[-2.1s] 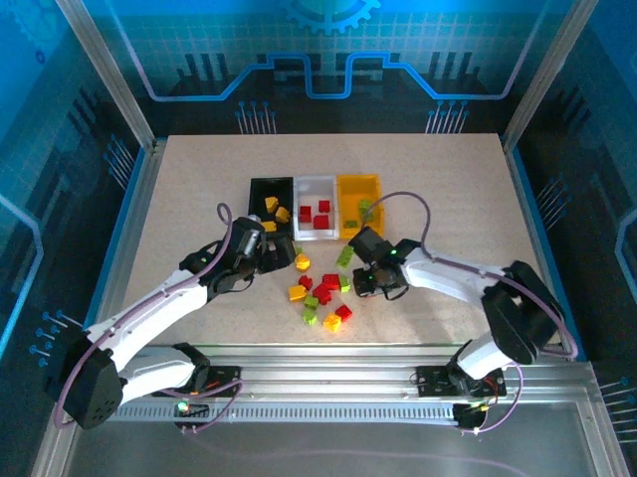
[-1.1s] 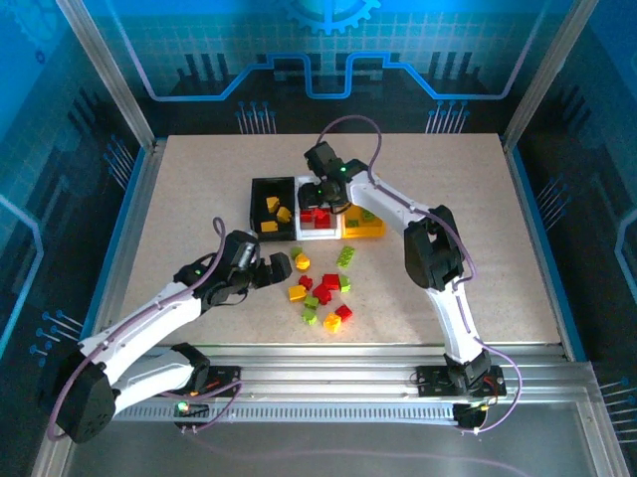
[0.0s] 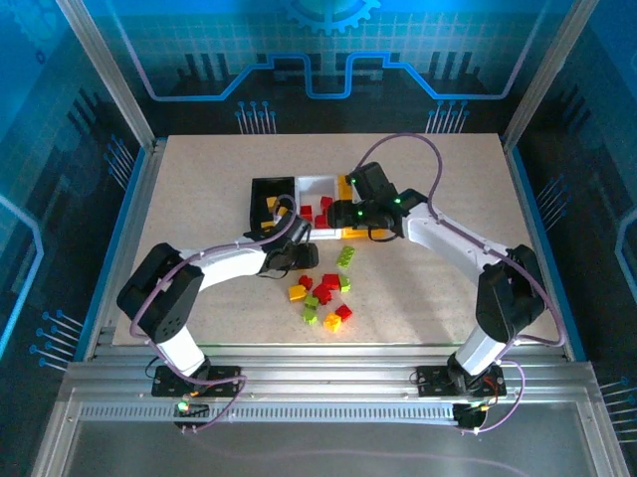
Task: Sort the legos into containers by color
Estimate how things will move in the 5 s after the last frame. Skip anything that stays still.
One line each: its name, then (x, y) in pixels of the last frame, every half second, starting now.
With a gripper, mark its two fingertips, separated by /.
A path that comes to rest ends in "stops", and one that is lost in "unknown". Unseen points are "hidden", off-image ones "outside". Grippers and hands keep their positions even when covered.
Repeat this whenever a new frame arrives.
long green lego brick: (345, 256) (345, 256) (345, 256) (345, 256) (345, 256) (345, 256) (345, 256) (347, 258) hidden hidden (357, 202)
robot's left gripper: (293, 260)/(311, 257) (290, 260)/(313, 258) (291, 266)/(308, 267) (289, 250)/(300, 250) (261, 208)/(272, 204) (256, 206)/(285, 195) (262, 241)/(295, 232) (250, 265)/(281, 254) (250, 266)/(281, 255) (248, 270)/(279, 259) (247, 275)/(279, 264)
robot's right gripper: (333, 217)/(355, 216) (336, 217)/(358, 217) (339, 213)/(361, 213) (341, 211)/(363, 212) (345, 223)/(367, 224) (346, 246)/(368, 246) (335, 256)/(357, 258) (341, 257)/(359, 258) (359, 264)/(368, 264) (369, 223)/(380, 224) (354, 200)/(368, 202)

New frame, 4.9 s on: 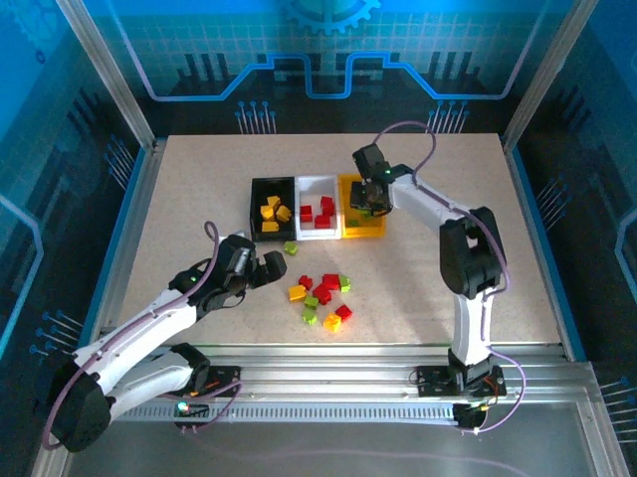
yellow lego brick: (297, 292) hidden hidden hidden hidden hidden hidden (280, 222) (283, 224) stops
robot's left gripper: (247, 274)/(279, 263) (258, 281)/(285, 273) (284, 294)/(307, 294) (279, 288)/(298, 288) (282, 287)/(295, 287) (268, 217)/(278, 214) (263, 201)/(280, 195) (269, 204)/(302, 193) (255, 249)/(287, 239) (248, 254)/(280, 243) (243, 260)/(275, 248)
robot's right gripper: (357, 201)/(368, 202) (353, 202)/(374, 204) (357, 220)/(378, 223) (357, 215)/(378, 218) (357, 216)/(378, 219) (359, 219)/(380, 222) (360, 231)/(381, 234) (329, 290)/(348, 282) (326, 325)/(342, 309) (328, 326)/(337, 315) (321, 287)/(329, 280)

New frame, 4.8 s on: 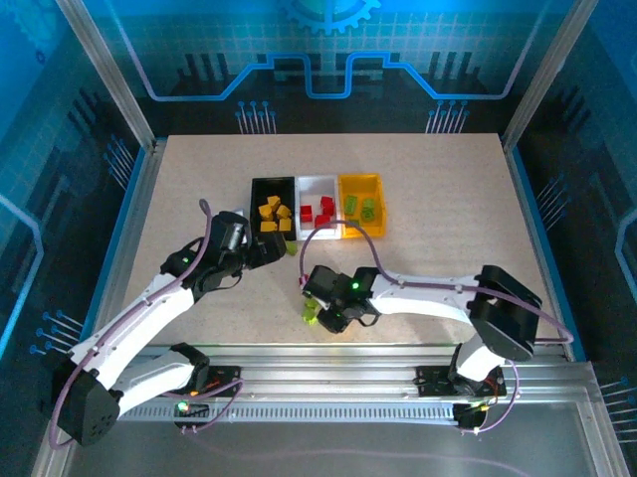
red lego brick: hidden (343, 313) (343, 313) (343, 313) (343, 313) (343, 313) hidden hidden (311, 223) stops
robot's left gripper: (247, 254)/(279, 243) (237, 268)/(268, 255) (239, 273)/(269, 260) (244, 275)/(274, 262) (247, 274)/(277, 260) (247, 276)/(278, 263) (247, 277)/(277, 263) (250, 277)/(280, 263) (255, 279)/(285, 266) (287, 298)/(316, 302) (295, 308)/(316, 317)
robot's right gripper: (330, 320)/(336, 312) (292, 219)/(301, 216) (268, 206)/(285, 203) (286, 210)/(306, 206) (331, 298)/(353, 288) (335, 316)/(352, 305) (336, 297)/(346, 292) (311, 211)/(322, 208) (304, 209)/(325, 205) (330, 219)/(353, 217) (342, 225)/(364, 224)

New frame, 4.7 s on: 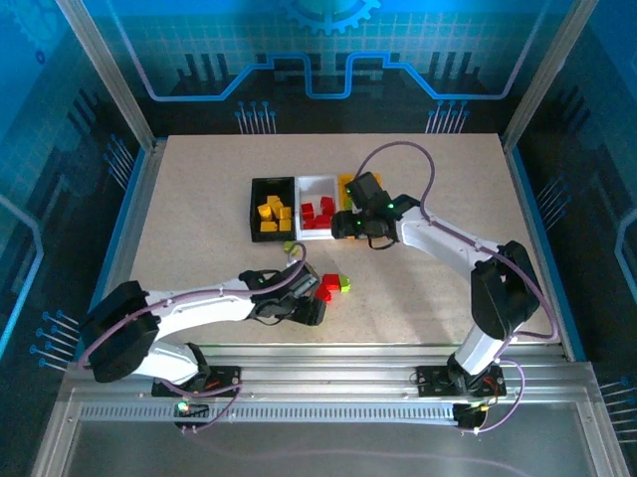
green lego brick: (344, 283) (344, 283) (344, 283) (344, 283) (344, 283) (344, 283) (344, 283) hidden hidden hidden (360, 214)
robot's left gripper: (291, 304)/(317, 312) (296, 311)/(313, 319) (305, 297)/(317, 301) (344, 215)/(355, 216) (357, 202)/(378, 203) (327, 208)/(360, 206) (284, 250)/(317, 247) (279, 248)/(312, 244) (276, 250)/(309, 245) (265, 263)/(298, 256) (261, 271)/(294, 263)
robot's right gripper: (338, 228)/(361, 226) (343, 223)/(365, 223) (351, 225)/(374, 226) (370, 243)/(393, 245) (368, 254)/(390, 255) (345, 271)/(363, 269) (335, 283)/(351, 278) (343, 282)/(354, 278) (346, 284)/(354, 281) (365, 222)/(373, 222) (356, 206)/(372, 207)

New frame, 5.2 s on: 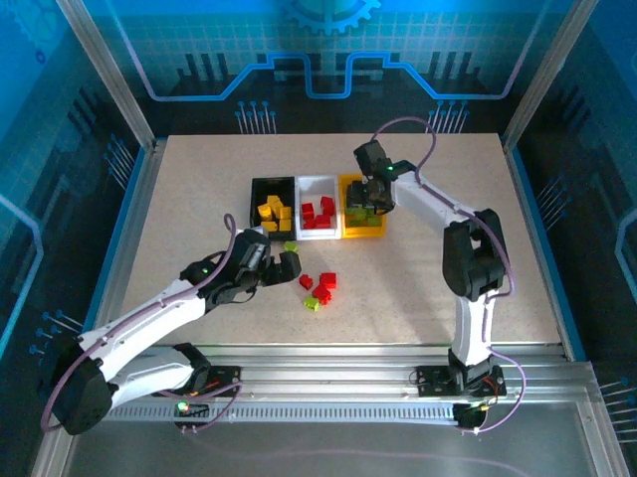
green lego brick: (291, 247) hidden hidden hidden hidden hidden hidden hidden (373, 215) stops
robot's left gripper: (261, 270)/(294, 263) (272, 261)/(300, 258) (276, 248)/(301, 247) (284, 244)/(294, 243) (308, 232)/(319, 232) (353, 205)/(364, 206) (348, 199)/(377, 198) (302, 224)/(333, 220) (258, 268)/(290, 262) (255, 268)/(287, 262) (253, 270)/(285, 263)
robot's right gripper: (354, 201)/(373, 202) (348, 221)/(368, 221) (350, 217)/(370, 217) (354, 215)/(374, 215) (375, 222)/(395, 224) (382, 235)/(402, 238) (379, 240)/(399, 243) (340, 271)/(360, 268) (318, 281)/(341, 275) (327, 279)/(339, 276) (326, 235)/(338, 233)

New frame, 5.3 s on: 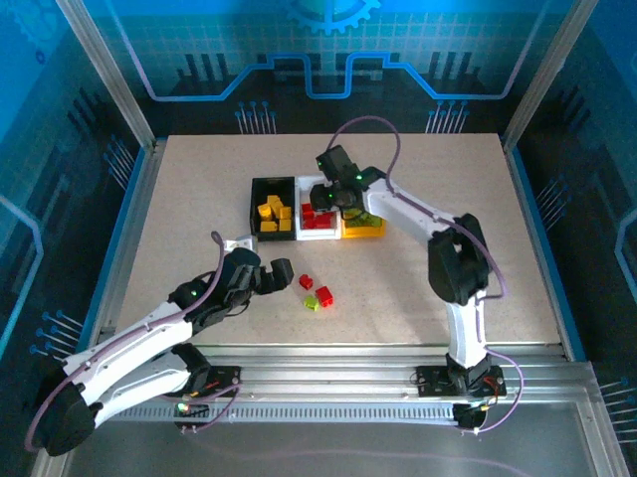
small red lego brick: (306, 282) (306, 282) (306, 282) hidden hidden hidden (318, 200) stops
robot's left gripper: (254, 273)/(286, 266) (260, 278)/(292, 272) (292, 275)/(316, 273) (296, 281)/(308, 281) (299, 242)/(310, 241) (319, 198)/(330, 197) (316, 191)/(344, 185) (300, 196)/(332, 189) (261, 256)/(292, 248) (256, 261)/(288, 253) (254, 266)/(286, 258)
robot's right gripper: (317, 202)/(330, 201) (312, 199)/(333, 198) (335, 222)/(357, 220) (344, 225)/(366, 224) (355, 228)/(376, 228) (365, 231)/(386, 233) (361, 237)/(383, 238) (329, 279)/(349, 274) (320, 298)/(339, 290) (331, 292)/(349, 285) (325, 261)/(335, 258)

